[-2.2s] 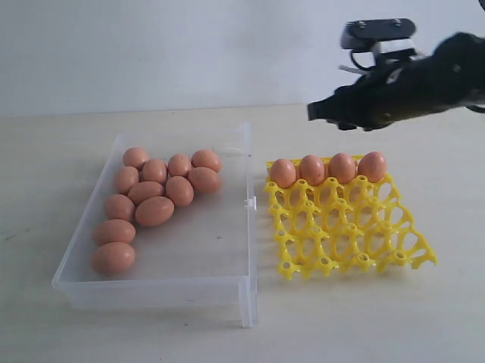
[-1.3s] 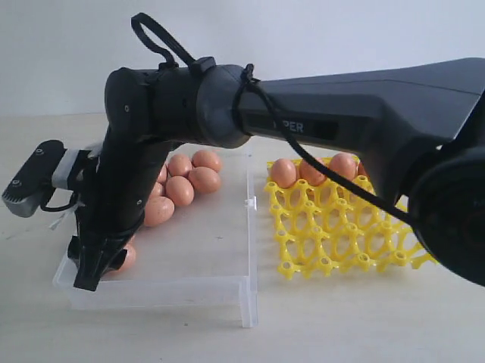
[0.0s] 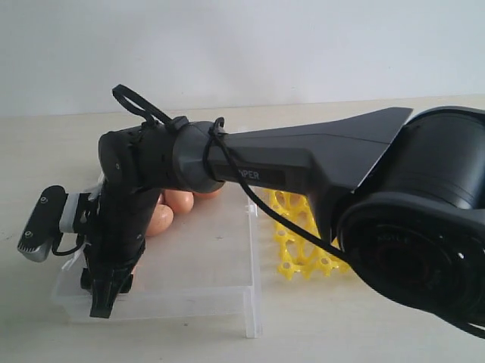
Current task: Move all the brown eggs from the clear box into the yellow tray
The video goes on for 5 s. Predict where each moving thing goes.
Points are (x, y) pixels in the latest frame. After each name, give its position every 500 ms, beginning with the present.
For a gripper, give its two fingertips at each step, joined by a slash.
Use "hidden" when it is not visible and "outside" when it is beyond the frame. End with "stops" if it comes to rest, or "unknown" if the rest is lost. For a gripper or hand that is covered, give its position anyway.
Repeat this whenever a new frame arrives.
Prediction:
brown egg: (117, 271) (119, 272) hidden hidden hidden hidden hidden hidden hidden hidden (289, 194)
robot's right gripper: (98, 301)/(108, 262) (104, 299)/(113, 265) (58, 240)/(75, 207) (94, 132)/(120, 103) (255, 139)/(286, 133) (263, 177)/(293, 173) (266, 170)/(296, 168) (267, 176)/(297, 174) (267, 171)/(297, 169) (268, 171)/(297, 168) (266, 171)/(301, 166)

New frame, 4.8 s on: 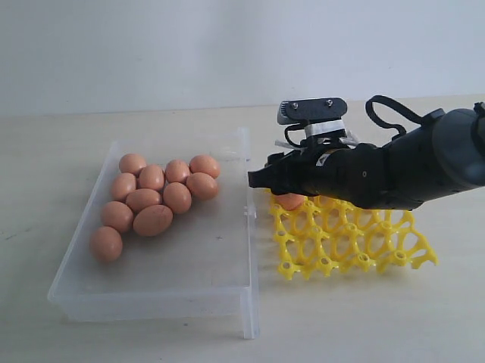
brown egg: (152, 220) (152, 220) (154, 220) (159, 221) (160, 232) (155, 229) (135, 184) hidden (330, 161) (328, 180) (324, 189)
robot's right gripper: (266, 171)/(300, 166) (200, 160)/(222, 150) (136, 215)/(143, 194) (137, 233)/(148, 198) (136, 258)/(148, 226) (133, 254)/(146, 227) (96, 171)/(120, 149) (222, 122)/(253, 110) (303, 137)/(334, 135) (304, 158)/(333, 157) (304, 160)/(333, 160)

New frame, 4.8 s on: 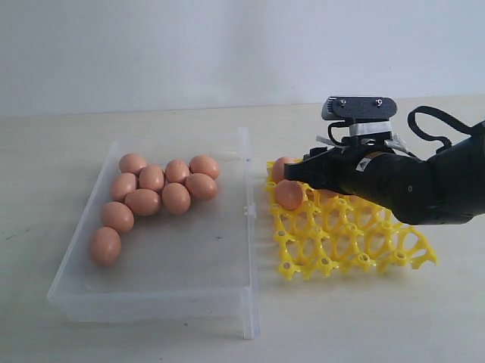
brown egg: (105, 247) (105, 247) (105, 247) (105, 247) (105, 247) (105, 246) (105, 245) (106, 245) (108, 245) (125, 204) hidden
brown egg: (142, 202) (142, 202) (142, 202) (142, 202) (142, 202) hidden hidden hidden hidden (155, 197) (142, 200)
robot's right gripper: (304, 162)/(333, 160) (299, 157)/(336, 157) (293, 140)/(323, 140) (165, 184)/(195, 174) (103, 214)/(136, 222) (95, 226)/(130, 232) (90, 237)/(128, 241) (90, 238)/(128, 241) (89, 236)/(122, 239) (109, 193)/(142, 189) (233, 143)/(267, 134)

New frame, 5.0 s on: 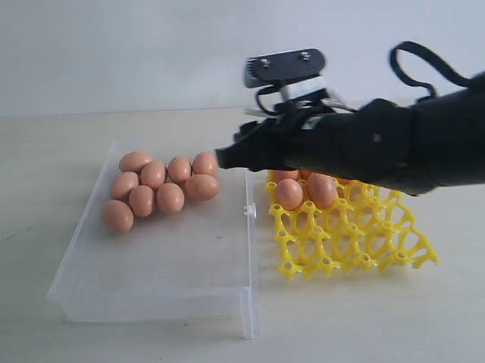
brown egg: (170, 198) (168, 199) (168, 199) (168, 199) (168, 199) (168, 199) (168, 199) (168, 199) (168, 199) (167, 200) (156, 158)
brown egg: (117, 216) (114, 216) (114, 216) (114, 216) (114, 216) (114, 216) (114, 216) (114, 216) (114, 216) (110, 228) (113, 223)
brown egg: (202, 187) (199, 194) (196, 196) (196, 196) (196, 196) (196, 196) (196, 196) (197, 196) (197, 196) (221, 209) (199, 250)
brown egg: (142, 200) (140, 201) (140, 201) (140, 201) (140, 201) (140, 201) (140, 201) (140, 201) (140, 201) (127, 203) (133, 201)
robot's right gripper: (233, 143)/(267, 134) (343, 149)/(378, 148) (335, 175)/(367, 172) (345, 172)/(378, 171) (343, 169)/(379, 169) (267, 162)/(298, 157) (137, 189)/(168, 178) (138, 196)/(173, 186) (150, 189)/(184, 181) (148, 205)/(177, 200) (135, 159)/(165, 153)

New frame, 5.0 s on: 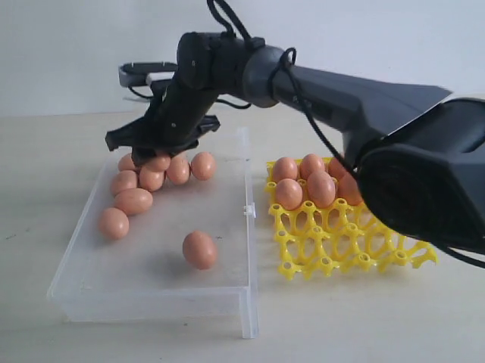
brown egg: (156, 158) hidden hidden hidden (387, 180) (386, 181) (384, 183) (383, 184) (383, 184) (383, 184) hidden
brown egg: (199, 250) (140, 250) (111, 253) (102, 260) (97, 264) stops
robot's right gripper: (135, 159)/(165, 153) (188, 84)/(222, 79) (360, 134)/(394, 134) (367, 166)/(399, 167) (364, 173)/(396, 174) (364, 173)/(396, 174) (361, 159)/(400, 161) (341, 120)/(380, 120) (215, 191)/(241, 183) (116, 205)/(154, 203) (100, 213)/(133, 194)

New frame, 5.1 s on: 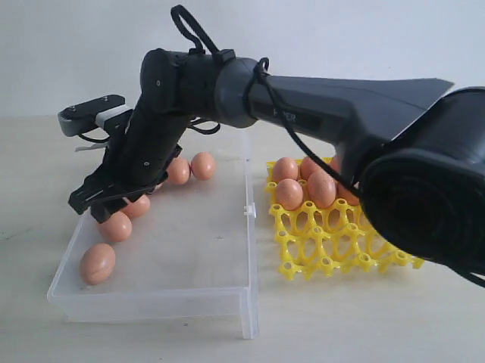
brown egg: (114, 225) (115, 228) (110, 216) (112, 182) hidden hidden hidden hidden hidden hidden hidden
robot's right gripper: (97, 216)/(129, 196) (97, 238)/(124, 213) (95, 244)/(120, 220) (90, 187)/(120, 164) (228, 161)/(263, 145) (290, 189)/(324, 181) (270, 206)/(303, 198) (276, 202)/(310, 196) (278, 205)/(312, 200) stops

